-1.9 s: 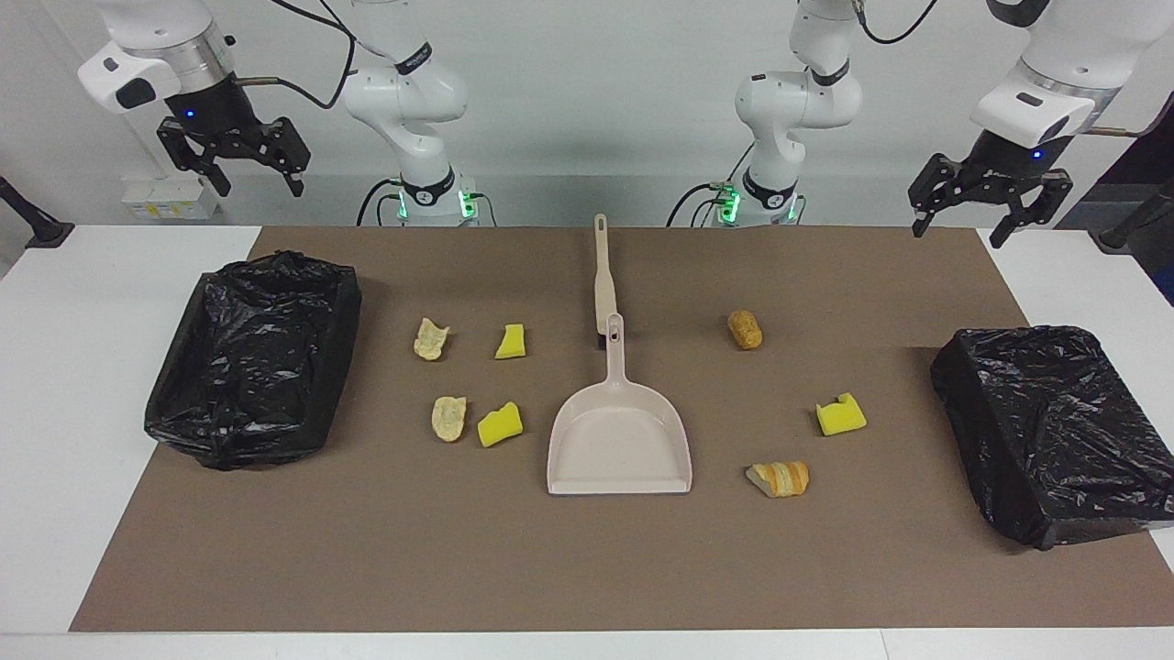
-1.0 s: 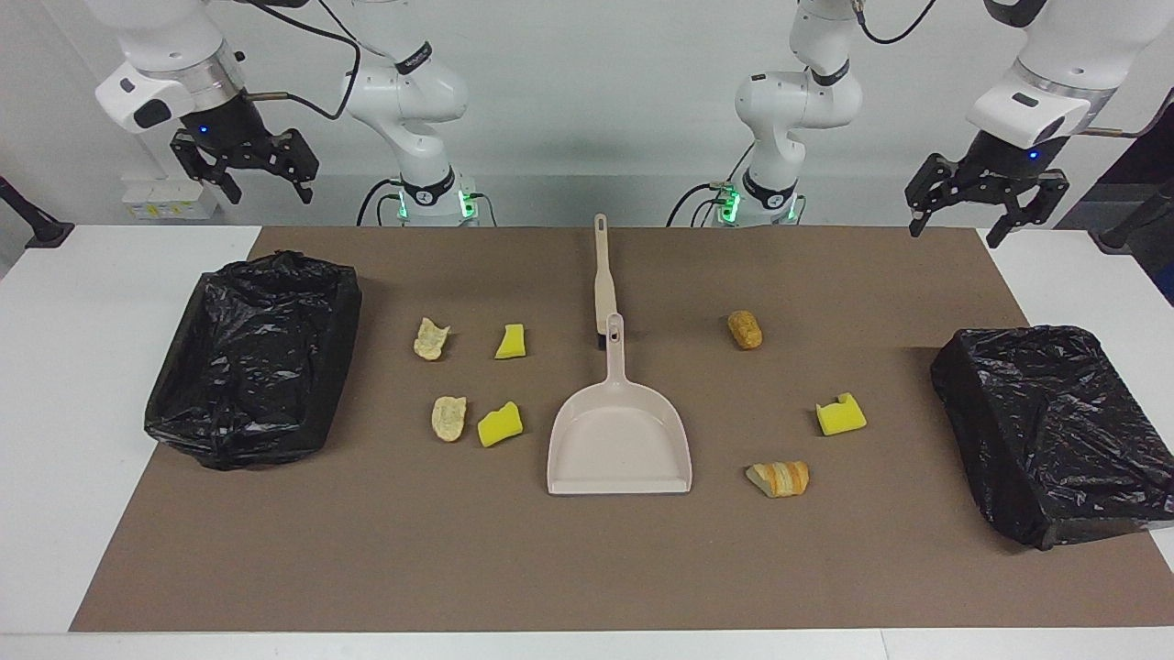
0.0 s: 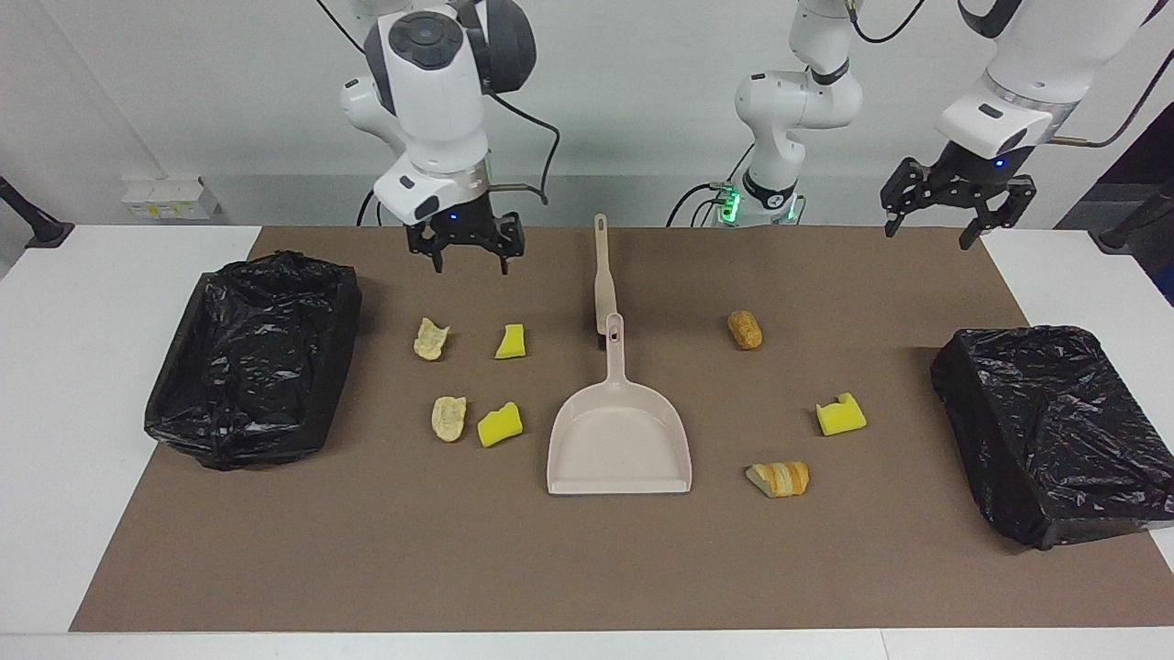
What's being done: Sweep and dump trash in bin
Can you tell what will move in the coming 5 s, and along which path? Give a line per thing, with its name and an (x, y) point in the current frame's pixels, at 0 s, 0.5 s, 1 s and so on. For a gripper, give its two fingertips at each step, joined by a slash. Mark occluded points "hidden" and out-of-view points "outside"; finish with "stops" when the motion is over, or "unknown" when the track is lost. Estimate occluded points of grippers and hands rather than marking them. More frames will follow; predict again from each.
beige dustpan: (618, 431) (618, 431) (618, 431) (618, 431) (618, 431) (608, 429) (596, 400) (583, 384) (571, 374) (569, 363) (593, 365)
beige hand brush with black bristles: (604, 288) (604, 288) (604, 288) hidden hidden hidden (604, 288) (604, 287) (614, 288) (675, 325) (759, 370)
robot's left gripper: (895, 233)/(965, 243) (876, 229)/(943, 240) (800, 223)/(861, 235) (701, 212)/(753, 223) (640, 204)/(687, 214) (589, 238)/(633, 242) (594, 252)/(622, 254) (600, 248)/(612, 250) (612, 242)/(624, 244) (669, 274)/(682, 275) (773, 317)/(787, 323)
robot's right gripper: (436, 268)/(496, 269) (539, 304)/(594, 309) (593, 327)/(643, 332) (585, 344)/(635, 345) (590, 350)/(626, 350) (596, 357)/(613, 357) (547, 317)/(565, 312) (496, 335)/(508, 322) (482, 360)/(486, 343) (484, 367)/(484, 351) (514, 355)/(517, 339)

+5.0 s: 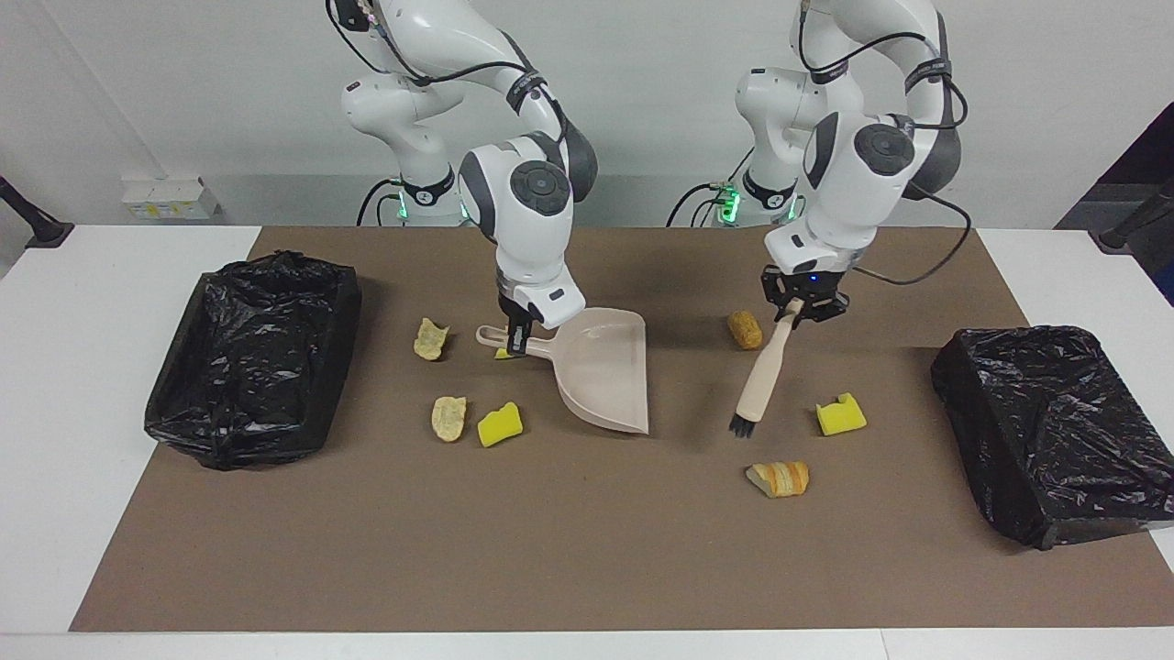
beige hand brush with black bristles: (763, 372) (815, 439) (841, 486) (830, 474) (807, 409) (852, 400) (884, 395) (866, 378) (806, 359) (824, 321) (789, 300)
yellow sponge piece: (840, 414) (840, 414) (840, 414) (840, 414) (843, 404) (841, 399) (840, 398) (818, 395) (768, 388) stops
orange-striped bread piece: (778, 478) (778, 478) (778, 478) (772, 461) (753, 404) (748, 391) (748, 391) (747, 391) (723, 385) stops
robot's left gripper: (778, 320)/(792, 325) (877, 389)/(891, 399) (900, 461)/(912, 473) (890, 458)/(898, 471) (862, 383)/(868, 395) (896, 369)/(906, 381) (949, 359)/(963, 367) (880, 323)/(894, 327) (812, 303)/(825, 306) (807, 267)/(821, 265) (756, 249)/(767, 243)
robot's right gripper: (515, 354)/(518, 339) (530, 346)/(534, 331) stops

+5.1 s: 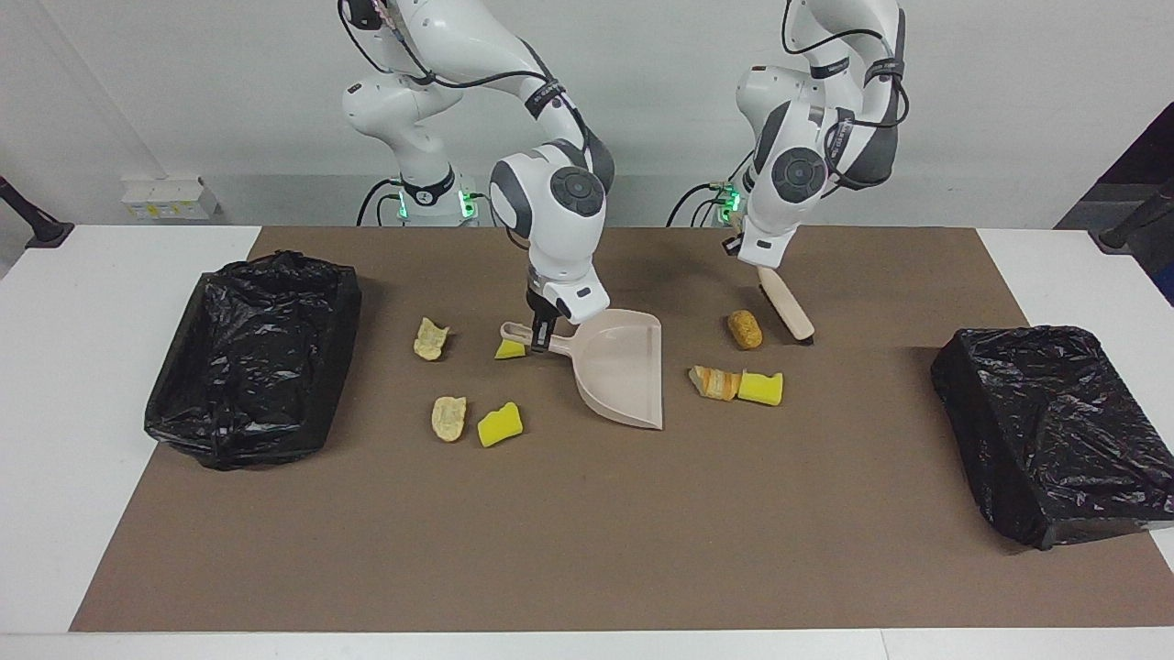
beige hand brush with black bristles: (780, 297) (748, 311) (754, 318) (776, 327) (728, 331) (670, 319) (688, 344) (731, 382) (699, 385) (690, 361) (681, 337)
brown potato: (743, 328) (733, 338) (725, 345) (720, 343) (698, 338) (646, 336) (621, 335) (607, 335) stops
yellow sponge piece: (759, 387) (758, 388) (757, 392) (753, 394) (719, 403) (694, 393) (688, 389) (688, 389) (666, 380) (644, 371) (621, 362)
orange-striped bread piece: (715, 383) (714, 383) (712, 383) (706, 384) (684, 386) (666, 398) (662, 401) (662, 401) (659, 401) (638, 395) (617, 389)
robot's left gripper: (744, 251)/(755, 245) (712, 287)/(721, 281) (717, 273)/(728, 268) (769, 286)/(782, 284) (725, 291)/(738, 290) (650, 269)/(663, 269) (651, 261)/(664, 261) (731, 322)/(744, 323) (694, 335)/(707, 337) (645, 294)/(658, 295) (660, 286)/(673, 285)

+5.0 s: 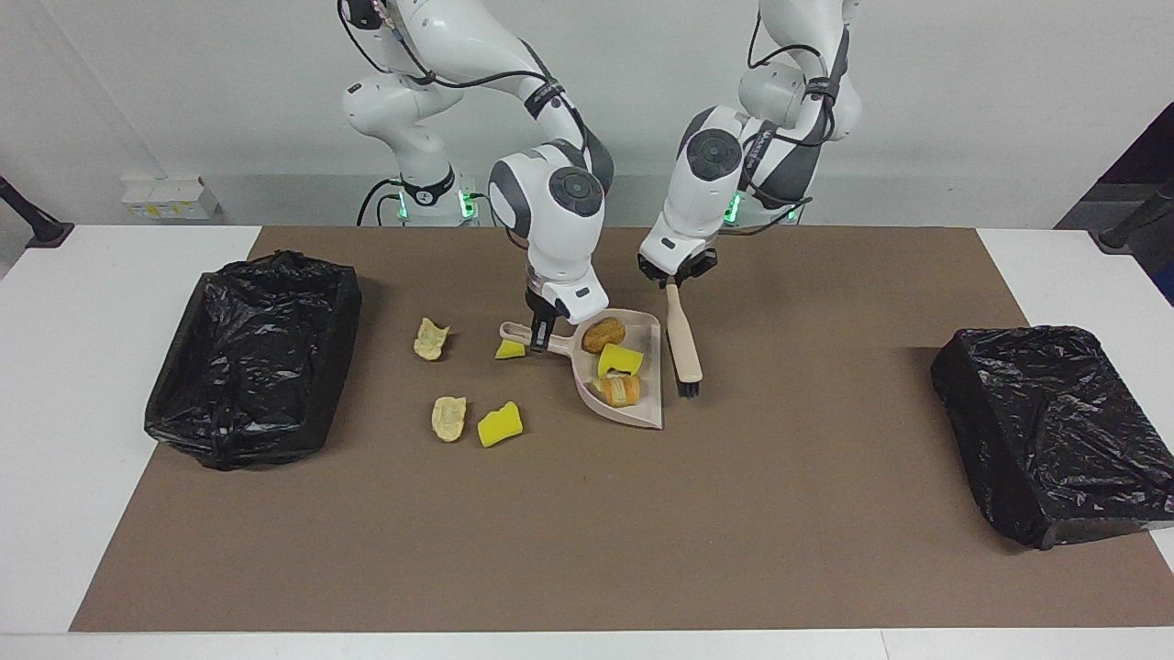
beige dustpan: (611, 363) (577, 362) (487, 345) (352, 323) (231, 307) (204, 315) (221, 318) (220, 315) (204, 306) (209, 290) (291, 276)
beige hand brush with black bristles: (681, 335) (693, 321) (680, 300) (647, 276) (624, 267) stops
brown potato: (604, 334) (573, 332) (488, 311) (358, 288) (243, 276) (227, 285) (294, 296) (322, 299) (319, 301) (319, 301) hidden
yellow sponge piece: (620, 361) (589, 360) (498, 341) (363, 319) (246, 305) (226, 316) (283, 332) (304, 341) stops
orange-striped bread piece: (616, 389) (582, 391) (487, 376) (347, 356) (228, 340) (210, 349) (236, 354) (256, 361) (275, 372) (296, 385) (297, 385)
robot's left gripper: (662, 286)/(675, 285) (674, 274)/(687, 273) (658, 249)/(670, 247) (627, 237)/(639, 235) (609, 227)/(621, 226) (596, 216)/(608, 216) (599, 221)/(610, 220) (596, 229)/(621, 227) (616, 256)/(662, 254) (739, 294)/(792, 296) (851, 264)/(912, 269)
robot's right gripper: (536, 350)/(539, 335) (508, 347)/(513, 332) (397, 320)/(405, 304) (246, 300)/(257, 284) (114, 283)/(126, 267) (89, 285)/(99, 269) (118, 291)/(127, 274) (122, 286)/(130, 270) (96, 273)/(104, 256) (100, 256)/(108, 239) (180, 242)/(187, 225)

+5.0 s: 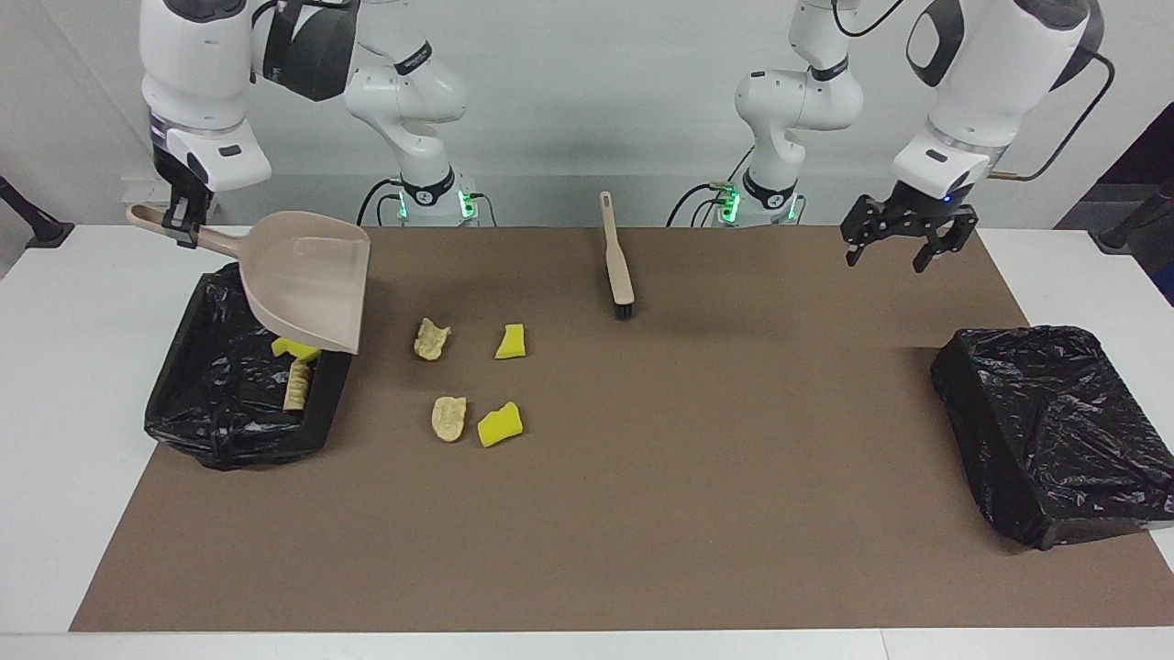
beige dustpan: (295, 275) (433, 311) (548, 349) (616, 377) (636, 386) (654, 395) (630, 414) (651, 413) stops
robot's left gripper: (855, 262)/(917, 267) (909, 259)/(975, 262) (907, 264)/(973, 268) (915, 262)/(981, 265) stops
robot's right gripper: (187, 244)/(194, 228) (340, 309)/(343, 293) (459, 340)/(465, 324) (540, 326)/(552, 314) (607, 306)/(624, 302) (628, 318)/(645, 316) (609, 336)/(626, 335) (625, 335)/(642, 333) (625, 343)/(646, 340) (591, 344)/(643, 338) (501, 313)/(559, 307)

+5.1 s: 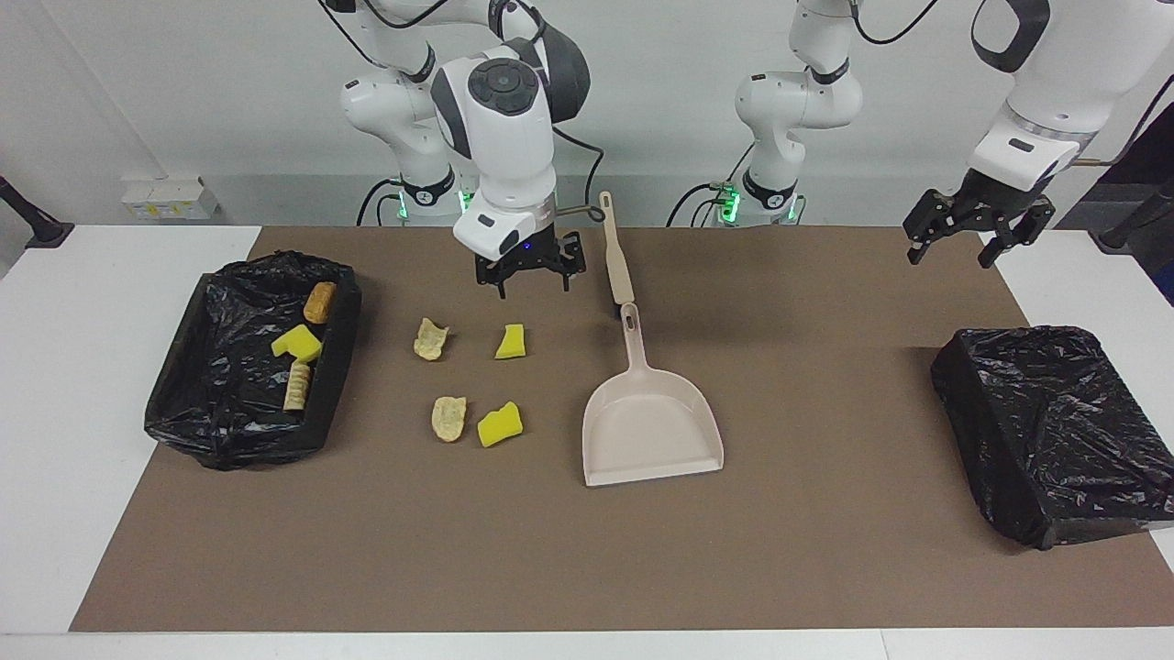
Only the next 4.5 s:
beige hand brush with black bristles: (616, 262) (616, 262) (616, 262) (616, 262) (616, 262) (616, 262) (614, 260) (575, 252) (503, 270) (432, 304)
robot's left gripper: (917, 260)/(983, 262) (911, 260)/(977, 263) (860, 284)/(925, 290) (723, 323)/(781, 332) (639, 356)/(691, 363) (620, 349)/(669, 356) (613, 350)/(653, 356) (645, 362)/(650, 363) (694, 354)/(698, 355) (722, 348)/(725, 351)
robot's right gripper: (505, 296)/(563, 289) (563, 219)/(613, 210) (589, 212)/(631, 206) (588, 218)/(628, 212) (592, 220)/(624, 215) (600, 221)/(614, 219) (601, 219)/(613, 217) (567, 192)/(580, 192) (501, 217)/(515, 218) (425, 246)/(439, 248)

